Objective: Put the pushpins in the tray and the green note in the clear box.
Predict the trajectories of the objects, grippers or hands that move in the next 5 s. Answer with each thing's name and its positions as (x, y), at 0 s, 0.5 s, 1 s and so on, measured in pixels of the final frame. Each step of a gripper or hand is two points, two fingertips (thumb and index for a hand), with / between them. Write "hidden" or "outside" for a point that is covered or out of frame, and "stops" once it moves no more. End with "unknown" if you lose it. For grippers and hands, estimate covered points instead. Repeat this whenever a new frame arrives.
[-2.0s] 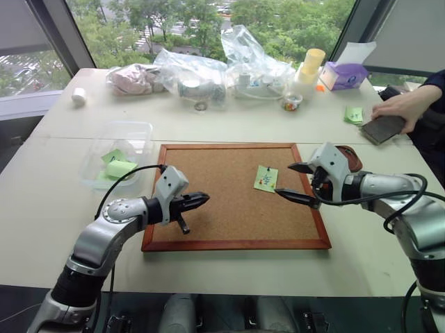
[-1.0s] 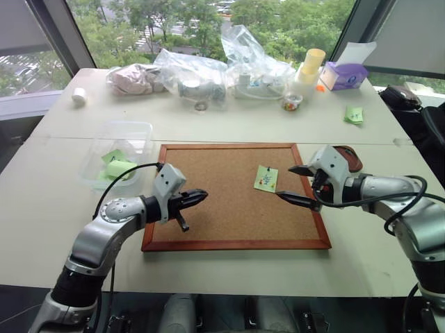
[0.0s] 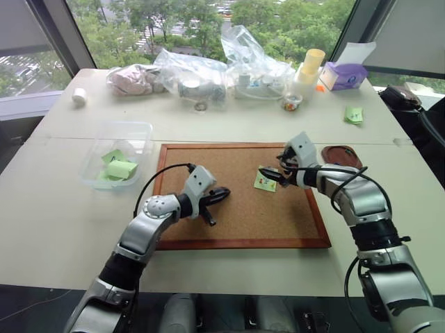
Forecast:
blue pushpin: (268, 169) (272, 162) (277, 154) (294, 144) hidden (331, 158) hidden hidden (337, 162) stops
right gripper: (259, 169)/(276, 157) (265, 164)/(278, 155) (273, 155)/(279, 150) (293, 144)/(295, 142) (334, 151)/(337, 148) (331, 149)/(343, 146) (287, 165)/(310, 160) (270, 183)/(288, 172) (269, 186)/(282, 176) (270, 188)/(279, 181) (272, 186)/(276, 183)

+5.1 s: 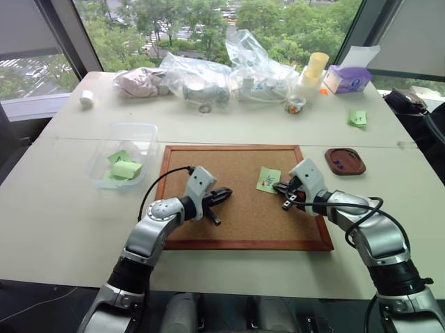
yellow pushpin: (274, 187) hidden hidden hidden (334, 154) stops
left gripper: (231, 189)/(232, 192) (232, 189)/(233, 192) (231, 190)/(232, 192) (229, 190)/(230, 193) (229, 190)/(230, 193) (229, 190)/(230, 193) (229, 190)/(230, 193) (229, 190)/(230, 193) (228, 190)/(230, 193) (229, 191)/(230, 193) (221, 189)/(226, 194)
right gripper: (273, 186)/(275, 184) (300, 163)/(303, 162) (335, 136)/(338, 135) (331, 149)/(336, 147) (325, 153)/(339, 150) (291, 167)/(307, 161) (256, 180)/(275, 172) (251, 185)/(267, 177) (251, 185)/(263, 177) (255, 183)/(261, 179) (254, 181)/(256, 179)

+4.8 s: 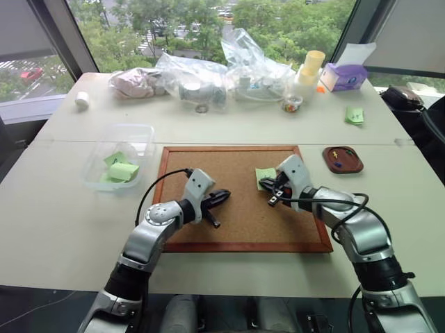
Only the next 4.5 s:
green paper note: (266, 179) (254, 175) (243, 170) (243, 170) (236, 167) (226, 163) (221, 162) (217, 165) (215, 166) (213, 166)
red pushpin: (261, 181) (249, 180) (240, 176) (238, 173) hidden hidden hidden hidden hidden hidden
left gripper: (229, 191)/(231, 194) (207, 185)/(218, 193) (219, 158)/(227, 162) (233, 163)/(238, 166) (230, 162)/(234, 164) (223, 156)/(225, 159) (218, 155)/(219, 157) (214, 158)/(216, 160) stops
right gripper: (259, 182)/(261, 179) (247, 181)/(249, 178) (238, 178)/(239, 174) (236, 174)/(237, 171) (273, 161)/(275, 158) (320, 145)/(323, 144) (337, 142)/(340, 140) (330, 143)/(334, 141) (325, 147)/(339, 144) (317, 139)/(337, 139)
human hand: outside outside outside outside outside (432, 144)/(426, 137) (432, 141)/(427, 137) (437, 143)/(430, 141) (439, 135)/(432, 134) (432, 140)/(419, 138)

